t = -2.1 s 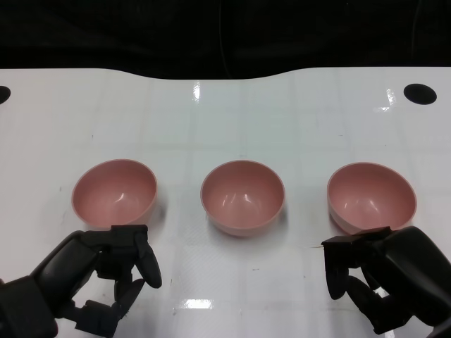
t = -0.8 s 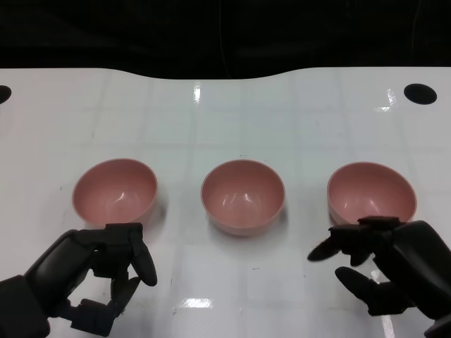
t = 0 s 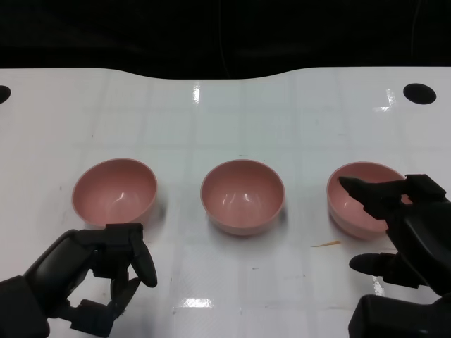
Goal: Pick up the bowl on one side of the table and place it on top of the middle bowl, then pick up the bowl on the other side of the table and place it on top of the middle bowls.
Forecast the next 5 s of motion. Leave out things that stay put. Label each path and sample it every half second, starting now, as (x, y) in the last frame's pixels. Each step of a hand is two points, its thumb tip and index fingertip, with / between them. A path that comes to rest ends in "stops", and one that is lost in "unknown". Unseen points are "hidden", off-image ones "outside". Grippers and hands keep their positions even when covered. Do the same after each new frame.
pink bowl: (371, 200) (371, 200) (373, 199) (344, 180) (315, 160) (286, 154) (257, 168) (244, 185) (243, 192) stops
hand on the left: (138, 279)/(153, 286) (140, 283)/(155, 290) (142, 285)/(156, 294) (145, 285)/(159, 293) (149, 284)/(162, 292) (151, 284)/(165, 292) (152, 284)/(165, 293) (153, 284)/(166, 294) (151, 282)/(164, 291) (148, 278)/(160, 285) (145, 271)/(157, 276)
hand on the right: (350, 263)/(339, 180) (356, 261)/(340, 187) (358, 252)/(342, 204) (335, 230)/(323, 189) (313, 208)/(305, 174) (289, 200)/(282, 171) (264, 211)/(251, 185) (254, 223)/(233, 194) (264, 237)/(238, 196) (281, 252)/(253, 195) (301, 264)/(273, 210)

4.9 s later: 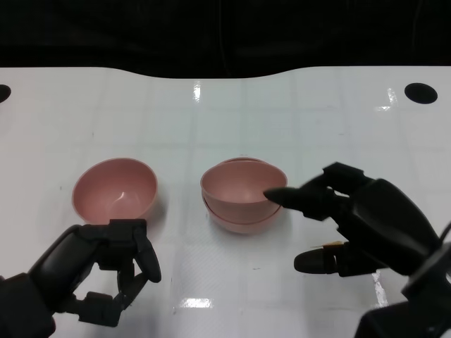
pink bowl: (115, 196) (115, 196) (115, 196) (115, 196) (115, 196) (126, 179) (139, 156) (153, 134) (217, 142) (244, 158) (244, 180)
hand on the left: (146, 275)/(157, 281) (144, 258)/(159, 258) (137, 252)/(159, 171) (124, 250)/(144, 166) (115, 241)/(134, 198) (125, 224)/(139, 188) (141, 204)/(149, 167) (157, 184)/(158, 146) (201, 183)/(217, 149) (216, 188)/(250, 152) (212, 195)/(267, 154)
hand on the right: (295, 263)/(264, 194) (329, 268)/(310, 276) (352, 269)/(342, 289) (351, 268)/(342, 287) (348, 269)/(338, 288) (347, 270)/(337, 288) (347, 270)/(337, 288) (347, 270)/(337, 289) (345, 271)/(335, 290) (343, 271)/(334, 290) (342, 270)/(332, 289)

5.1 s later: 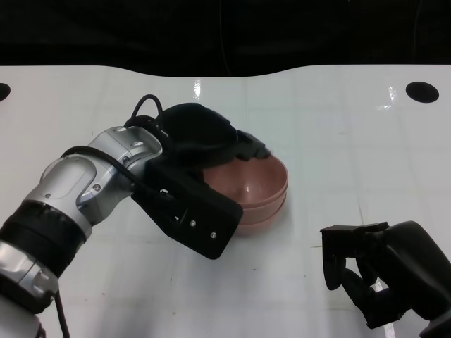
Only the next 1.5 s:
hand on the left: (211, 196)/(270, 155) (206, 207)/(250, 117) (176, 238)/(201, 160) (158, 267)/(166, 254)

